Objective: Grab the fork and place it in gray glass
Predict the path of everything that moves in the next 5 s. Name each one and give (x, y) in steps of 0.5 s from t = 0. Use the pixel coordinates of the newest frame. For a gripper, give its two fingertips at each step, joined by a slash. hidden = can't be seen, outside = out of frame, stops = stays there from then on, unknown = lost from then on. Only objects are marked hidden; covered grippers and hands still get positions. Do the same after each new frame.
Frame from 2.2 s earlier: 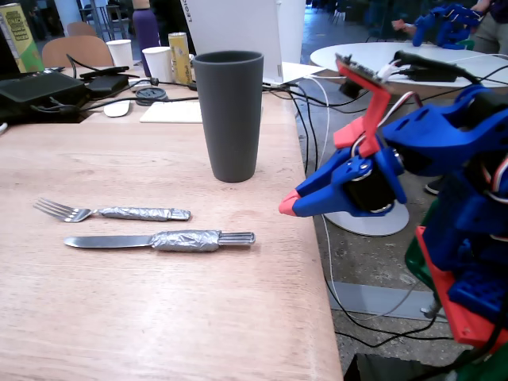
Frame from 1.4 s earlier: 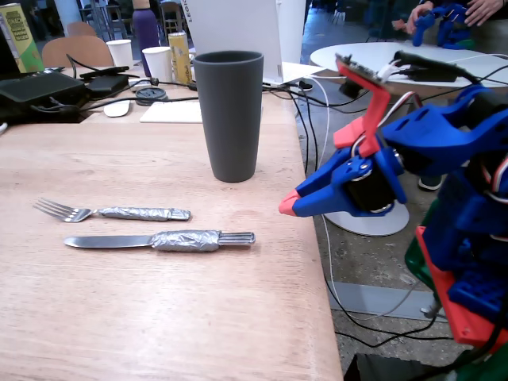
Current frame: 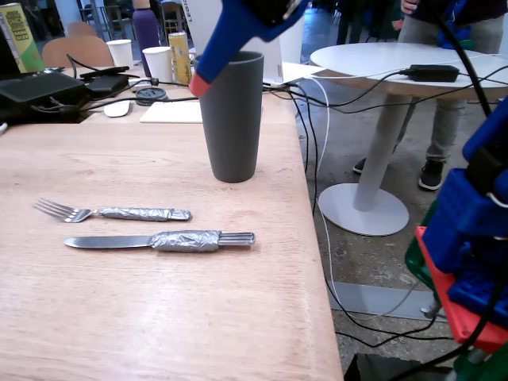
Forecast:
gripper: (204, 98)/(204, 98) (177, 116)/(177, 116) (134, 157)/(134, 157) (103, 140)/(103, 140) (124, 197)/(124, 197) (99, 188)/(99, 188) (160, 142)/(160, 142) (140, 189)/(139, 191) (127, 177)/(111, 191) (134, 194)/(115, 218) (165, 184)/(146, 203)

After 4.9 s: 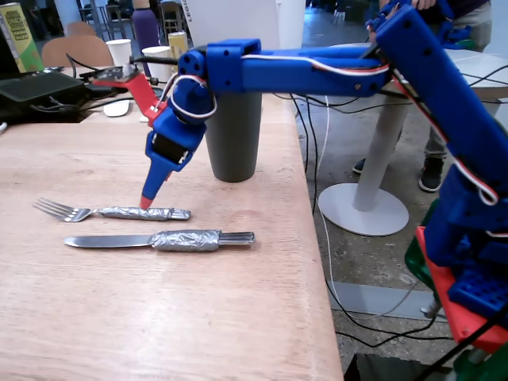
gripper: (162, 184)/(145, 205) (182, 190)/(164, 208) (171, 201)/(154, 222) (172, 200)/(172, 200) (140, 212)/(127, 228) (144, 210)/(130, 227) (157, 216)/(145, 233) (150, 202)/(136, 217) (139, 198)/(125, 213) (146, 204)/(132, 219) (147, 202)/(147, 202)

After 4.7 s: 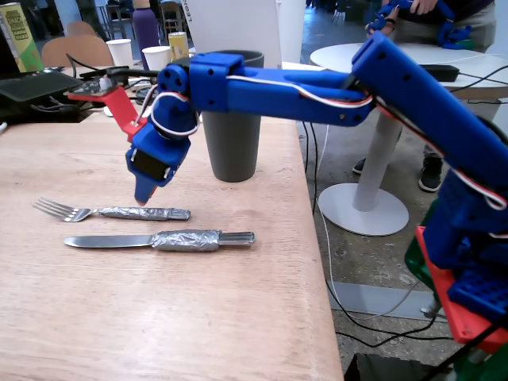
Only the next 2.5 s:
fork with taped handle: (113, 212) (113, 212) (113, 212) (119, 210) (124, 208) (127, 207)
gripper: (146, 203)/(141, 209) (147, 202)/(147, 203) (157, 207)/(157, 207) (162, 212)/(162, 212) (188, 224)/(188, 225) (207, 228)/(207, 228)

